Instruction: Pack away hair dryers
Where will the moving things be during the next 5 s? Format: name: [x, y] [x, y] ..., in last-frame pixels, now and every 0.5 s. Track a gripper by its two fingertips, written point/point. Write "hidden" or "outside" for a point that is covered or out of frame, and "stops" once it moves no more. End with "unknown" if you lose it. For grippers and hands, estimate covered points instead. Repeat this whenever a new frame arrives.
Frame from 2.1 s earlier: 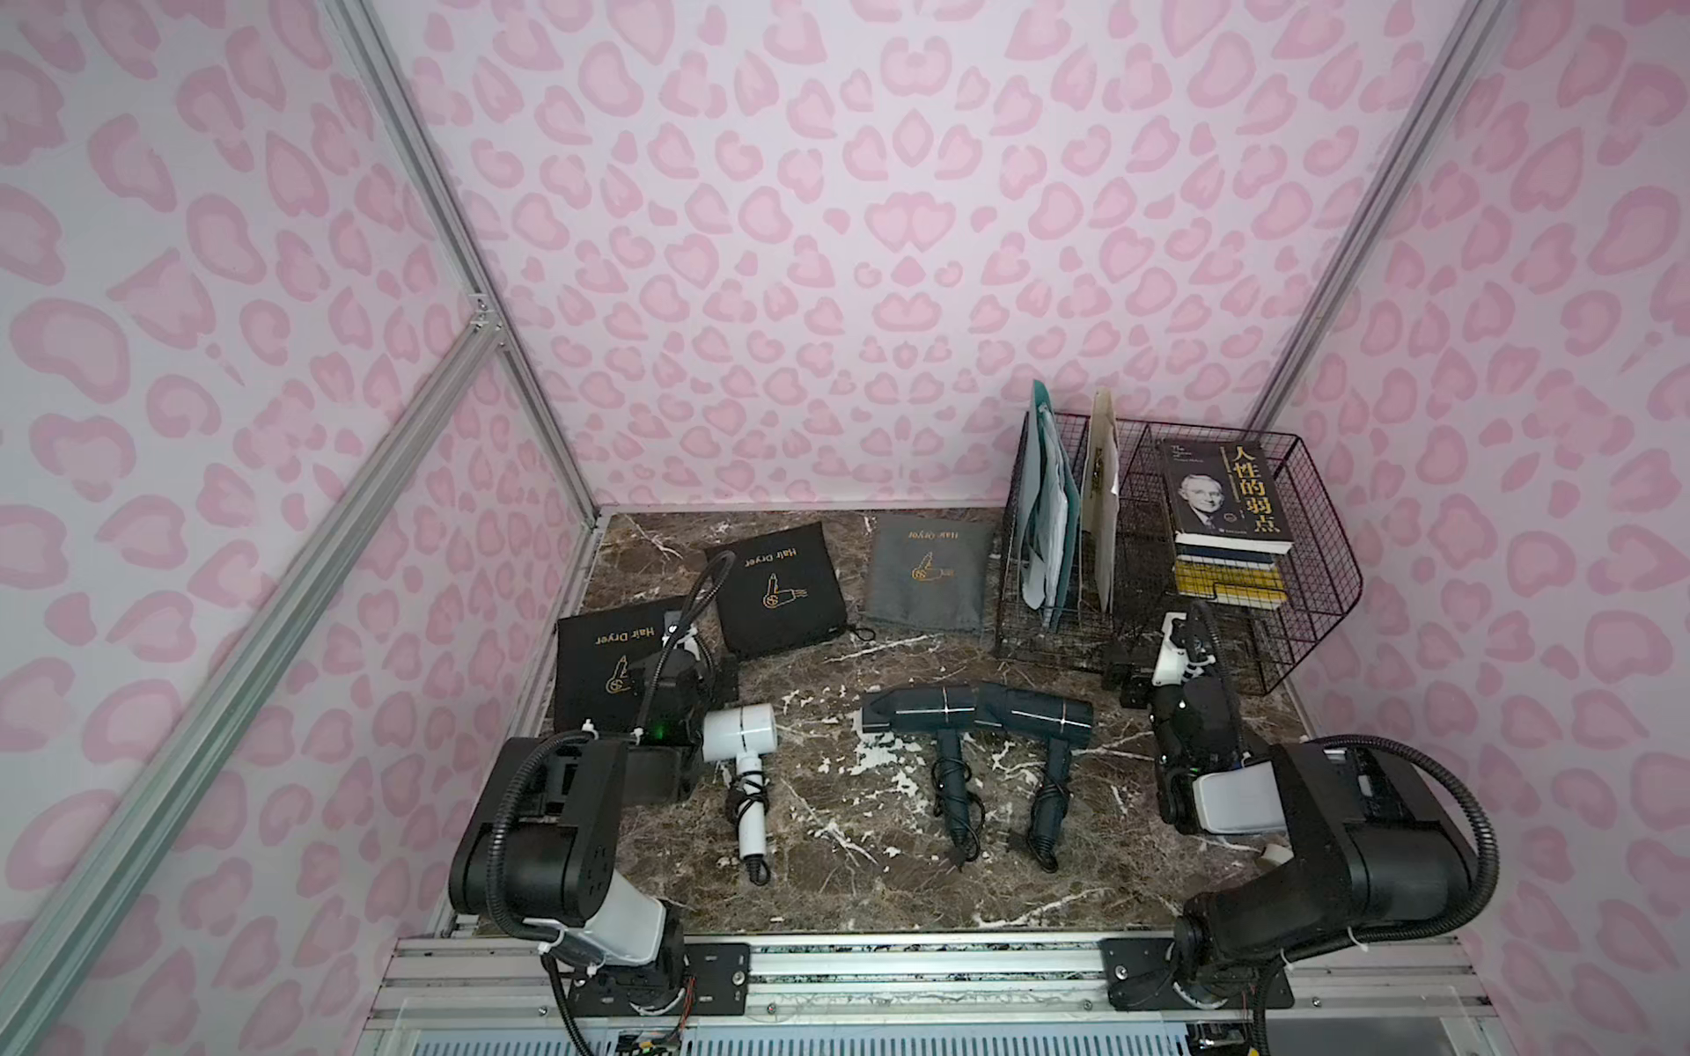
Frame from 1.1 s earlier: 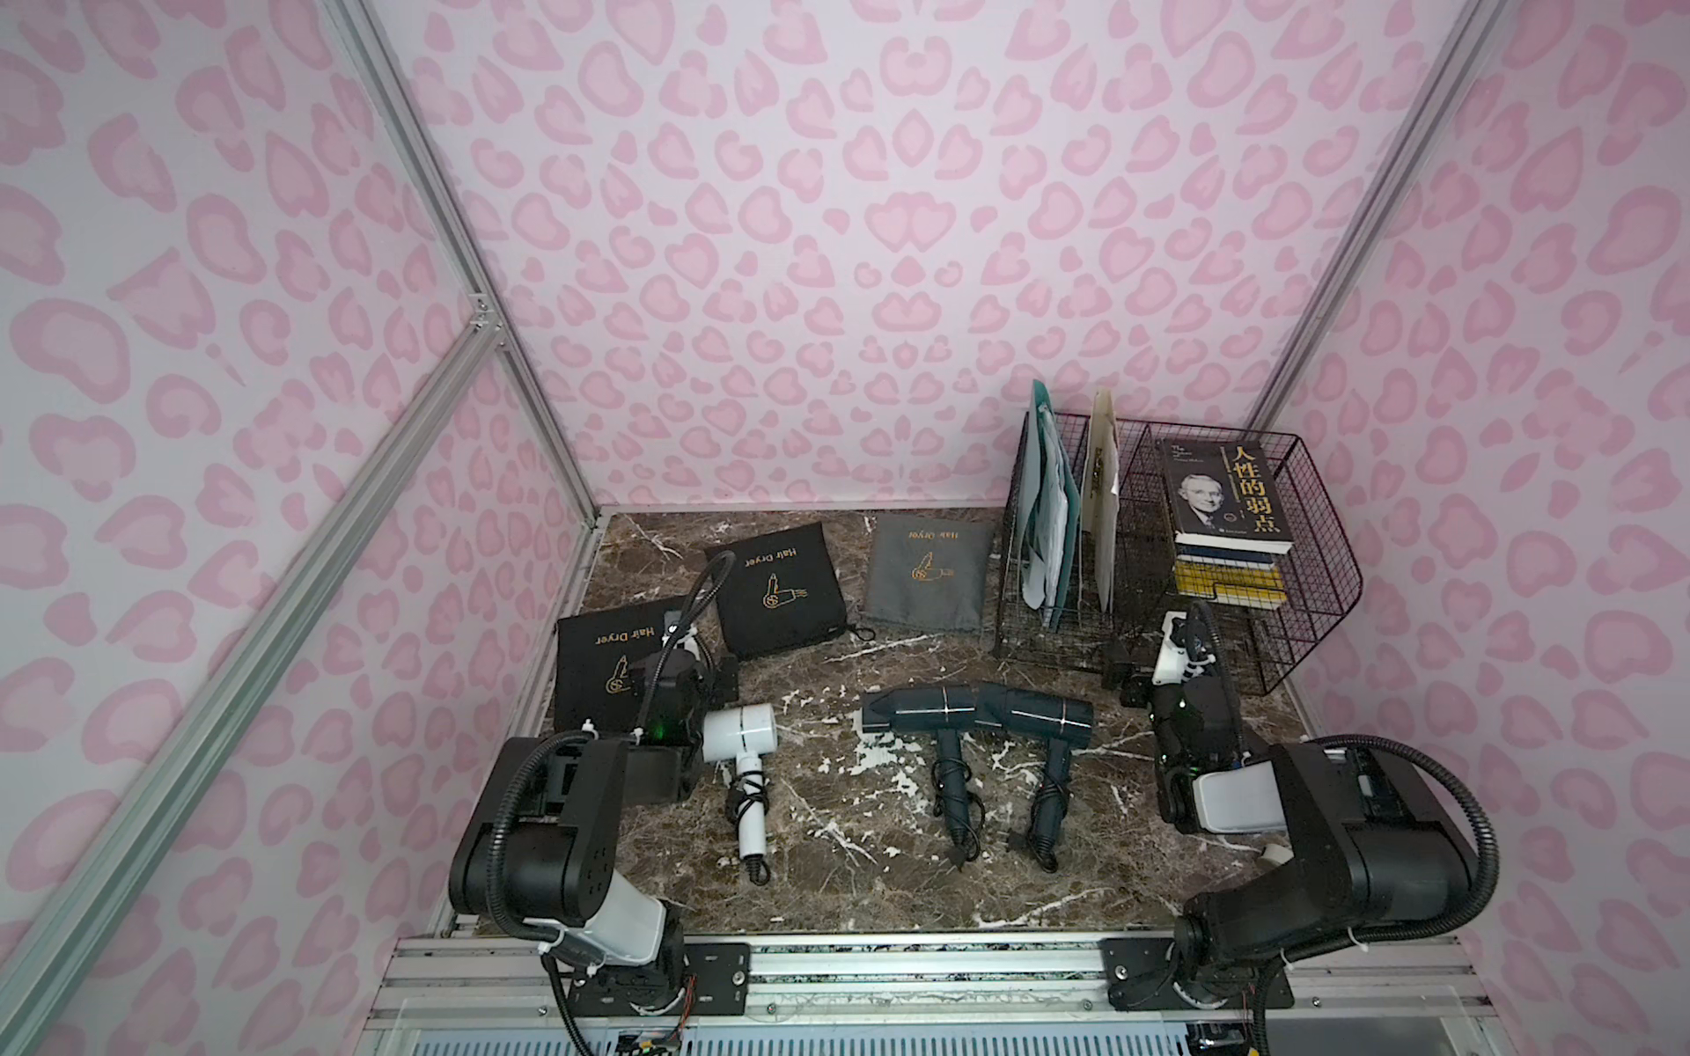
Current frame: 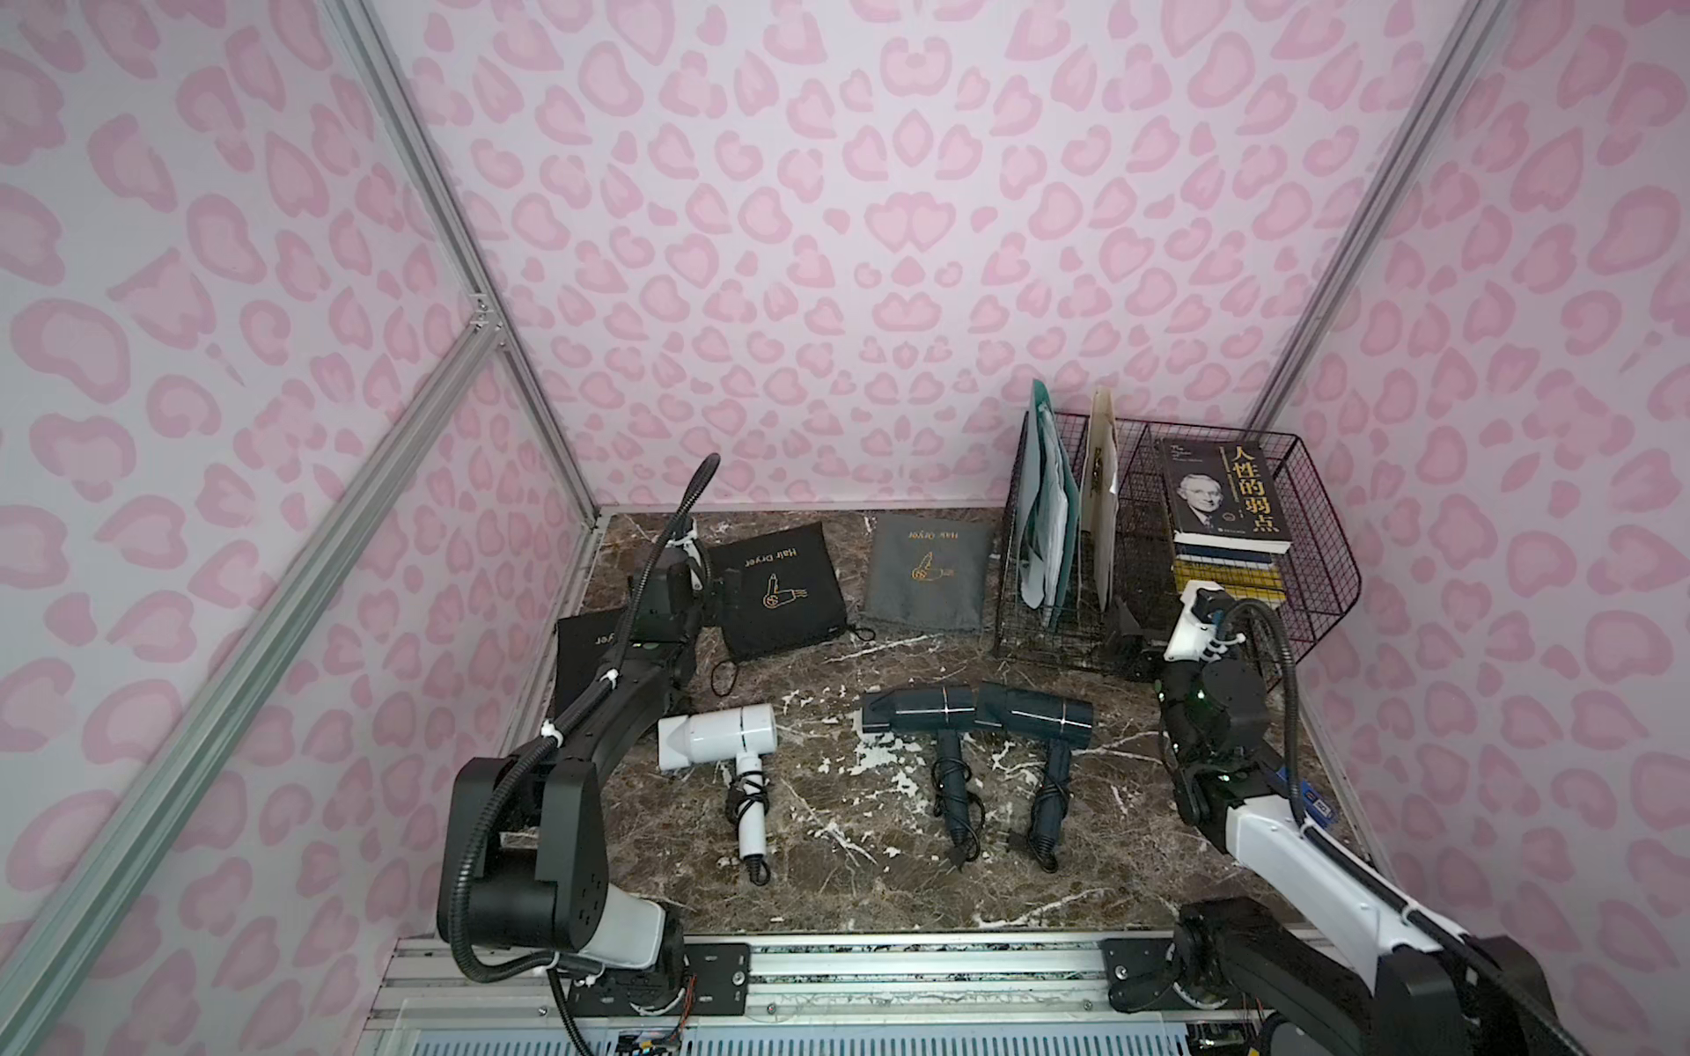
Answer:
black drawstring pouch: [623, 665] [623, 665] [623, 665] [623, 665] [624, 666] [627, 667] [642, 666] [666, 664] stops
left gripper: [731, 581]/[729, 591] [716, 613]/[713, 626] [686, 673]/[681, 686] [684, 673]/[679, 686] [678, 671]/[673, 684] [666, 668]/[660, 677] [671, 662]/[665, 670] [695, 655]/[689, 664] stops
right gripper: [1104, 649]/[1106, 634] [1105, 675]/[1109, 656] [932, 631]/[929, 602] [849, 726]/[841, 694] [831, 761]/[825, 729] [847, 767]/[843, 735] [858, 771]/[855, 739] [825, 785]/[832, 757] [755, 814]/[780, 795] [734, 821]/[763, 809] [747, 819]/[773, 811]

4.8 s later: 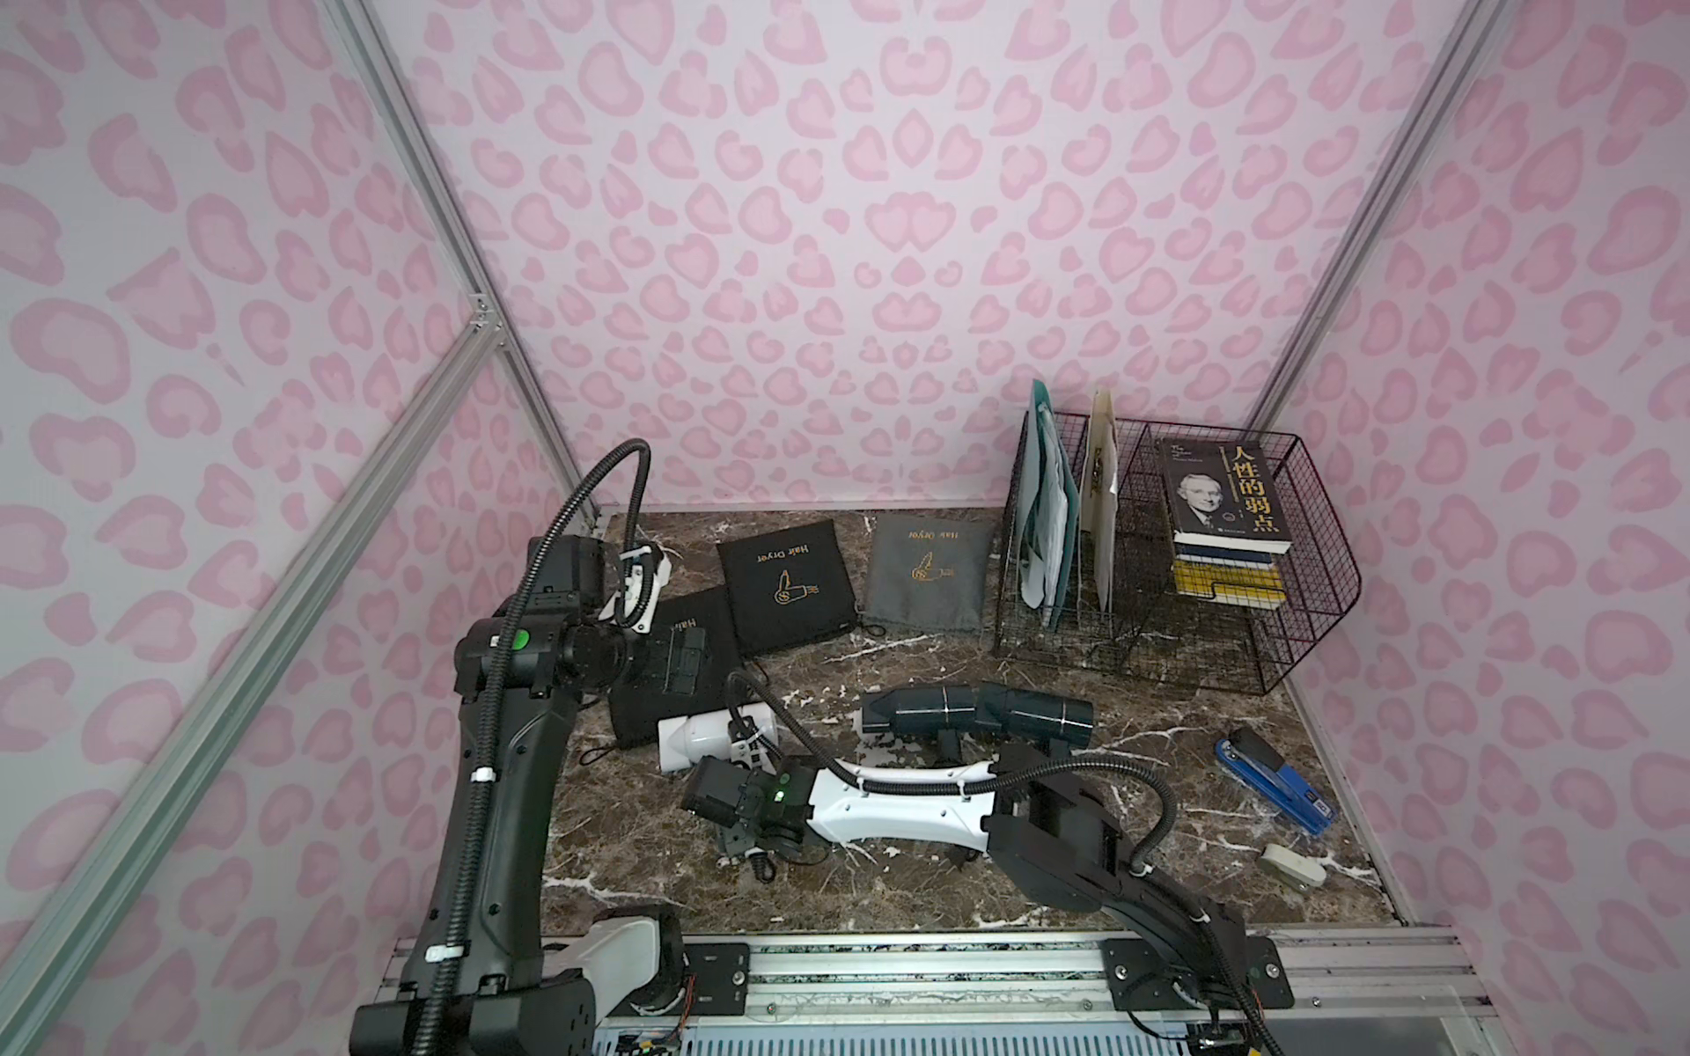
white hair dryer: [731, 768] [753, 770] [777, 771] [787, 769] [793, 734] [804, 704] [797, 700] [793, 701] stops
left gripper: [702, 649]/[697, 660] [700, 645]/[695, 658] [698, 644]/[693, 658] [712, 639]/[704, 665] [744, 636]/[725, 668] [776, 640]/[740, 676] [788, 667]/[747, 690] [792, 675]/[760, 688] [790, 684]/[771, 673] stops
right gripper: [737, 818]/[763, 810] [763, 821]/[787, 813] [793, 821]/[817, 810] [806, 811]/[830, 797] [820, 777]/[844, 761] [835, 750]/[861, 734] stops

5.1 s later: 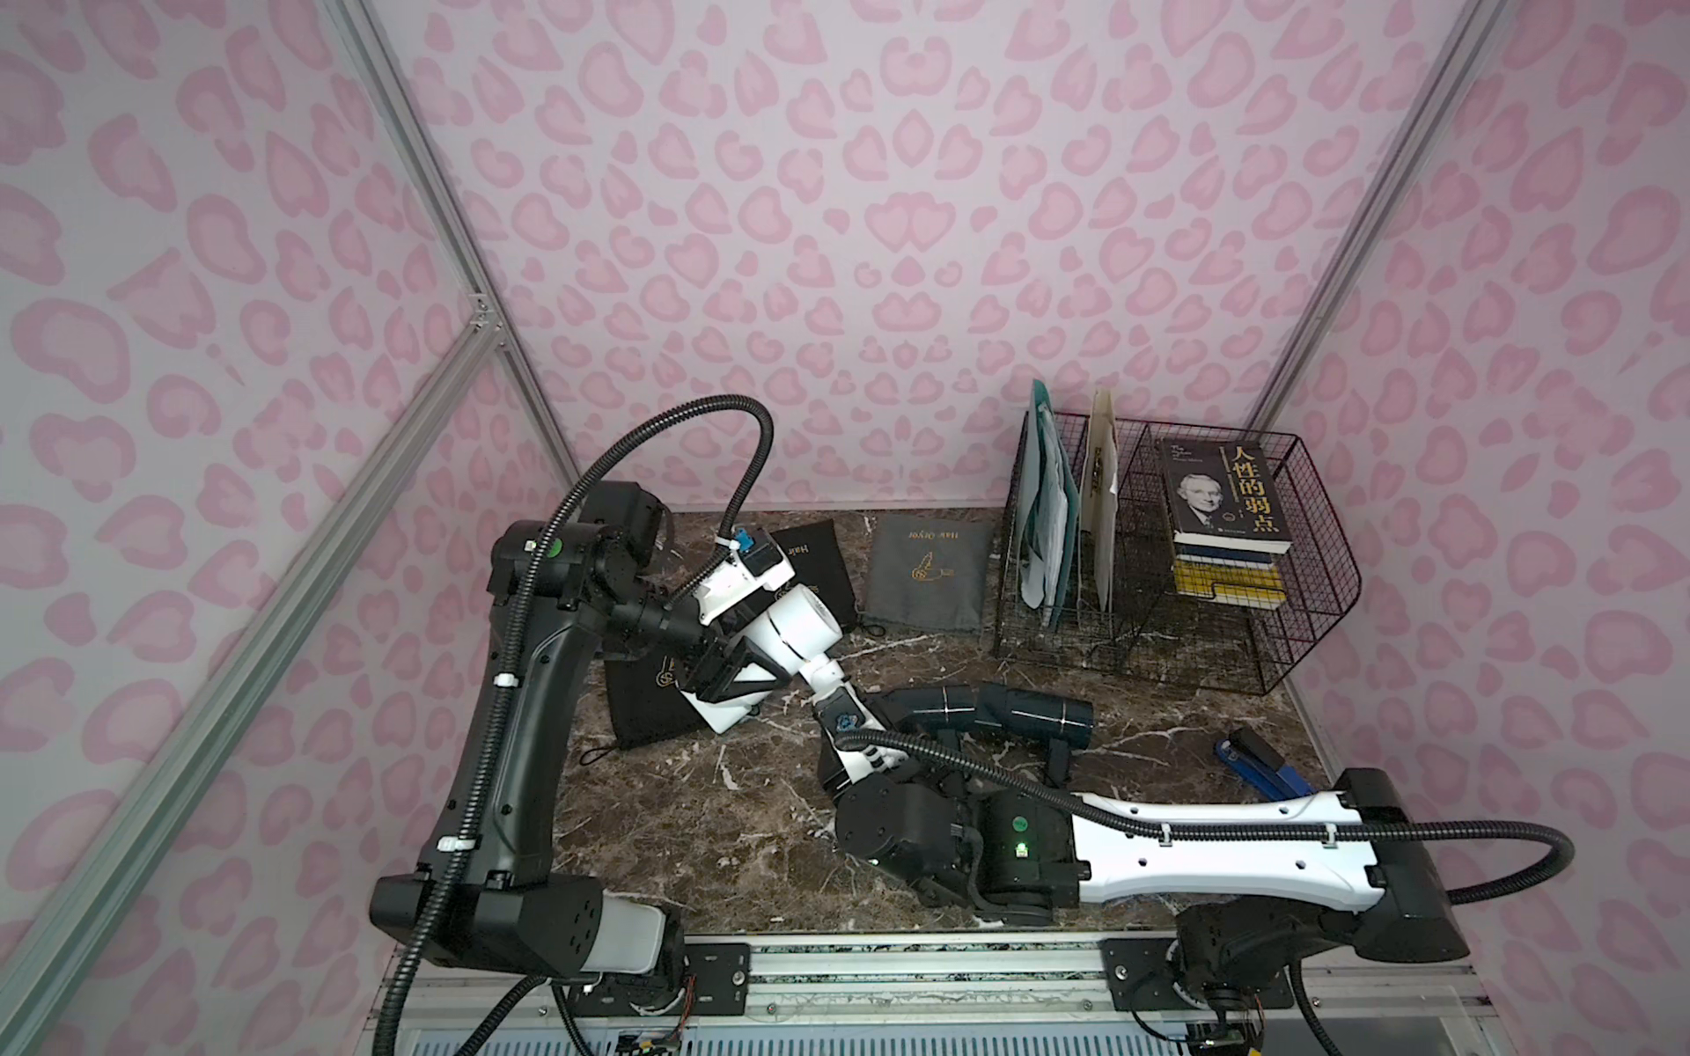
left gripper: [787, 681]/[774, 660] [779, 676]/[766, 649] [774, 686]/[766, 652] [774, 698]/[766, 661] [777, 713]/[764, 676] [786, 715]/[771, 683] [805, 697]/[787, 675] [826, 681]/[803, 662] stops
right gripper: [832, 742]/[863, 726] [829, 723]/[861, 705] [816, 737]/[850, 715] [818, 748]/[850, 725] [814, 766]/[848, 745] [816, 776]/[853, 754] [821, 765]/[855, 743] [824, 749]/[855, 726] [818, 734]/[853, 715] [813, 729]/[847, 713] [803, 733]/[837, 717]

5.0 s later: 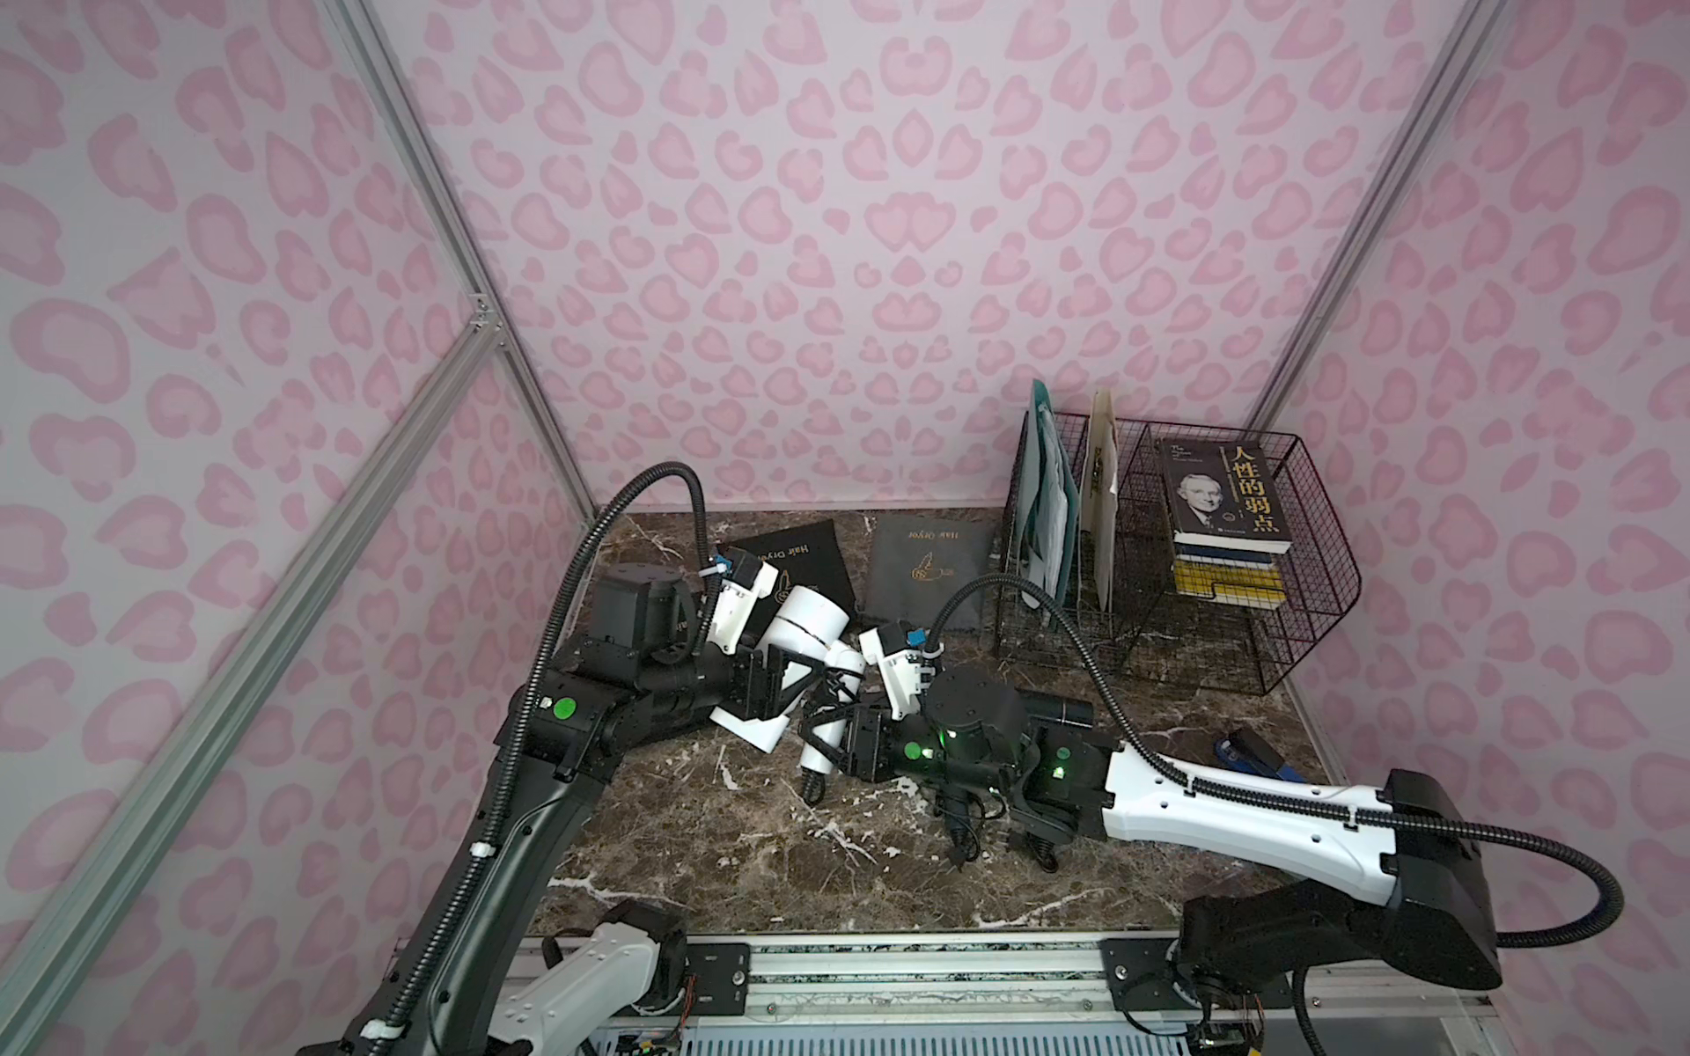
white hair dryer: [803, 686] [818, 680] [832, 668] [831, 659] [828, 648] stops
left gripper: [827, 668]/[805, 660] [843, 662]/[817, 654] [851, 654]/[827, 646] [851, 647]/[828, 639] [850, 635]/[826, 627] stops
right gripper: [803, 731]/[837, 715] [812, 754]/[840, 731] [879, 729]/[897, 711] [886, 717]/[903, 703] [879, 712]/[897, 697] [870, 709]/[887, 699] [854, 715]/[870, 706] [870, 715]/[886, 704] [855, 714]/[875, 699] [833, 703]/[860, 690] [823, 689]/[855, 681]

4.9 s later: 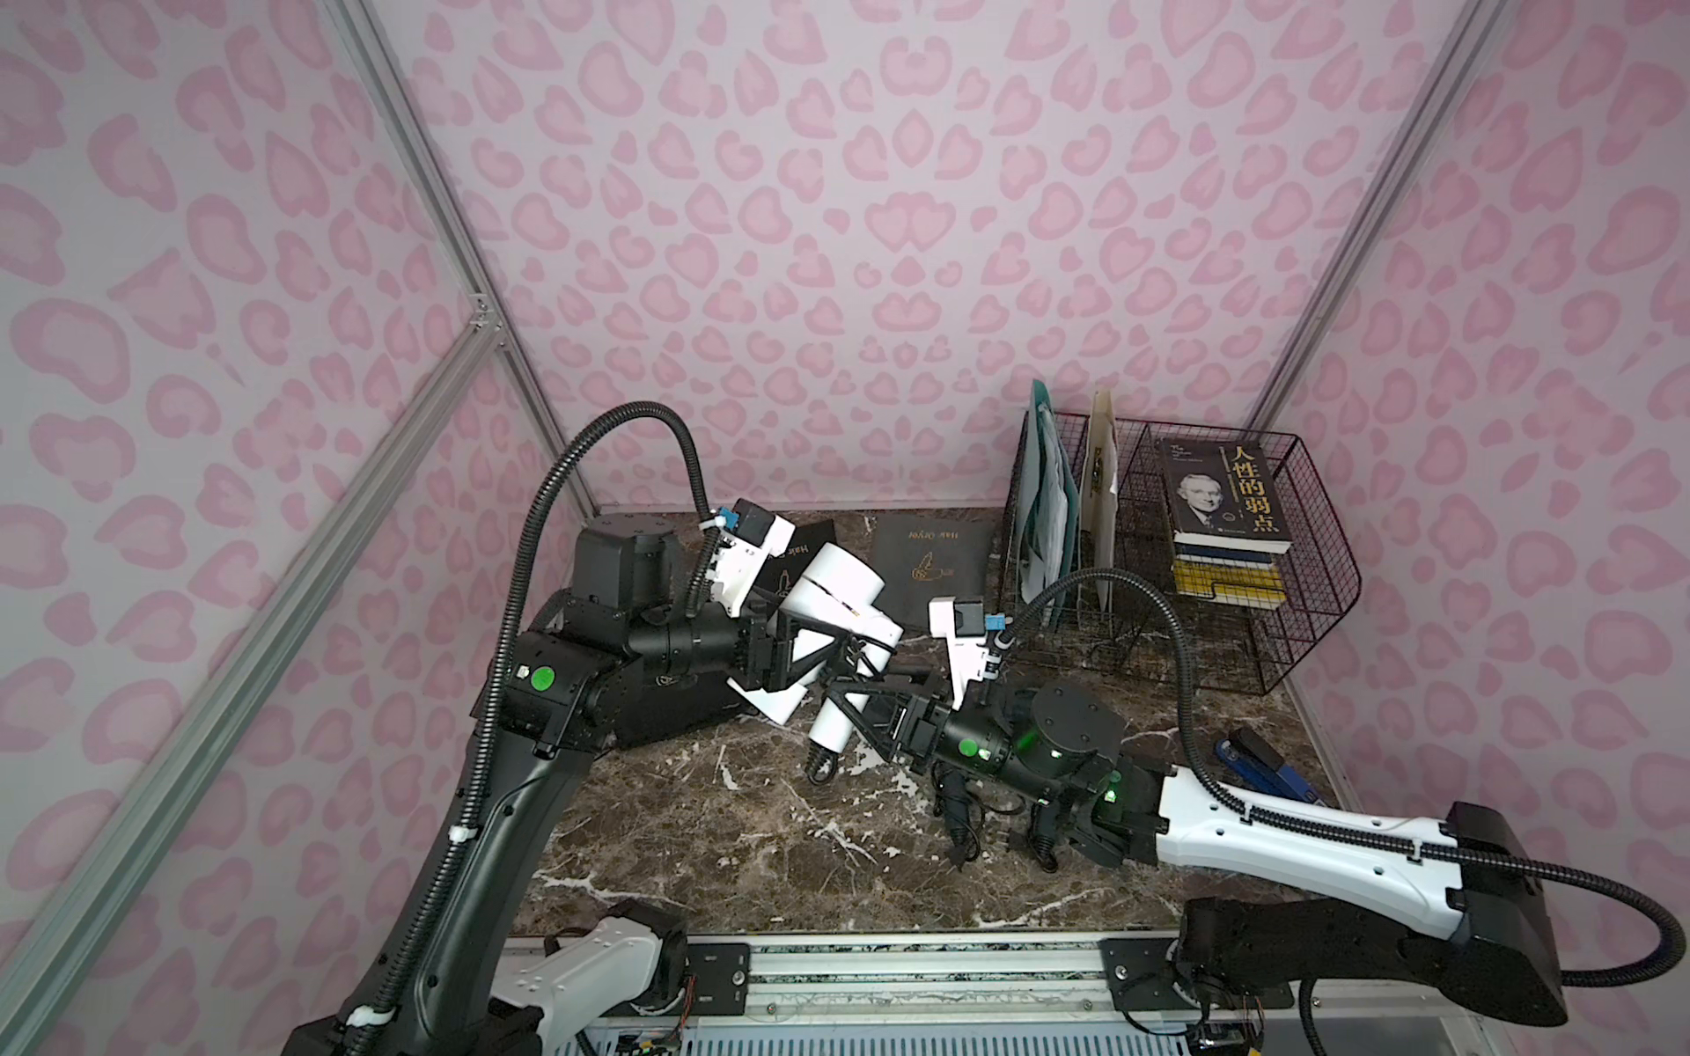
white hair dryer: [821, 649] [822, 649] [825, 649] [857, 642] [911, 624] [935, 639] [939, 639] [945, 637] [948, 636] [942, 634] [854, 676]
left gripper: [842, 636]/[819, 628] [843, 636]/[819, 627] [846, 637]/[818, 622] [836, 650]/[802, 620] [762, 686]/[742, 665] [746, 695]/[731, 674] [741, 701]/[727, 680] [732, 702]/[723, 689] [726, 700]/[721, 694] [720, 676]/[715, 671] [727, 660]/[721, 655]
right gripper: [824, 689]/[855, 681] [820, 689]/[853, 681] [825, 689]/[855, 678] [854, 682]/[886, 671] [909, 666]/[941, 655] [933, 678]/[965, 668] [937, 678]/[968, 668] [942, 678]/[974, 666] [945, 678]/[977, 665] [939, 674]/[971, 663] [855, 707]/[887, 694]

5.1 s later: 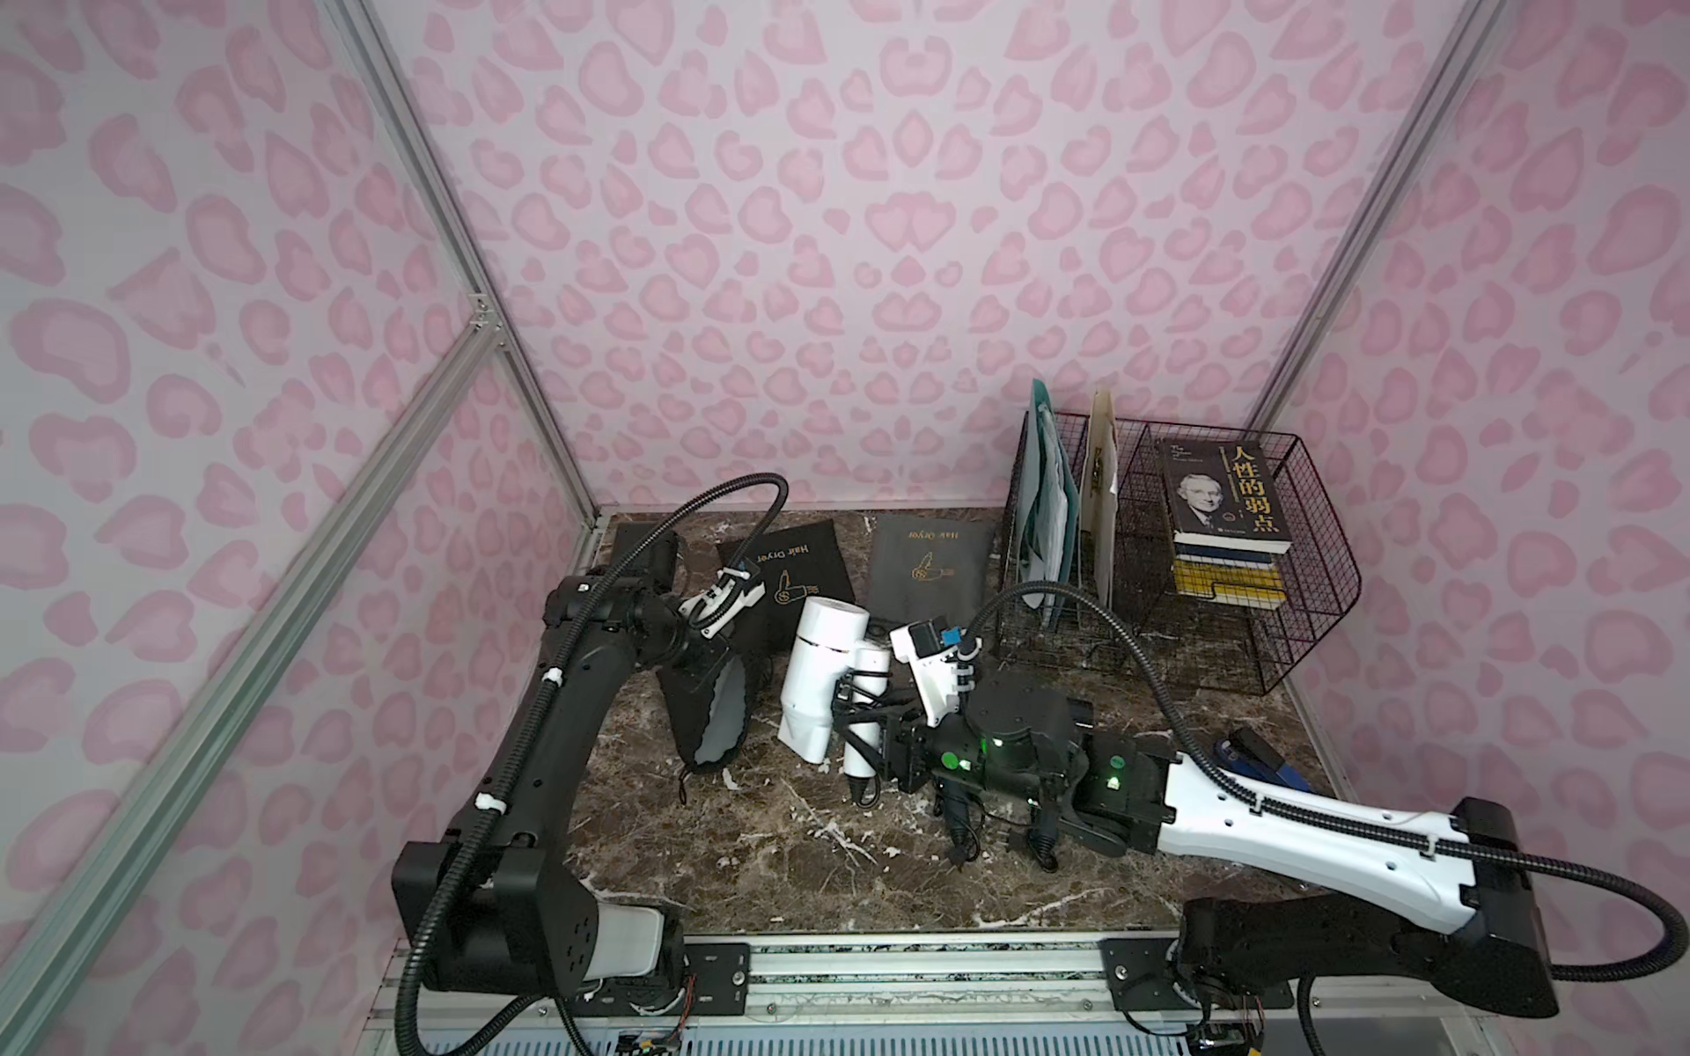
white hair dryer: [832, 686] [776, 747] [766, 768] [766, 763] [770, 765] [775, 767] [766, 777] [755, 787] [766, 776] [774, 766] [766, 758]
black drawstring pouch: [705, 681] [729, 686] [737, 692] [734, 689] [740, 693] [745, 698] [736, 712] [724, 722] [739, 689] [738, 681] [723, 671]
left gripper: [729, 657]/[723, 652] [742, 663]/[737, 657] [737, 676]/[731, 671] [739, 676]/[734, 671] [741, 700]/[735, 695] [742, 724]/[736, 719] [740, 729]/[734, 724] [736, 730]/[731, 725] [731, 766]/[726, 760] [732, 763]/[727, 758] [737, 752]/[731, 747]
right gripper: [835, 715]/[866, 702] [779, 768]/[811, 755] [766, 787]/[798, 774] [760, 776]/[792, 766] [767, 779]/[799, 768] [774, 783]/[805, 770] [762, 792]/[793, 779] [745, 800]/[777, 787] [760, 787]/[792, 774] [771, 779]/[803, 766] [760, 771]/[792, 758]

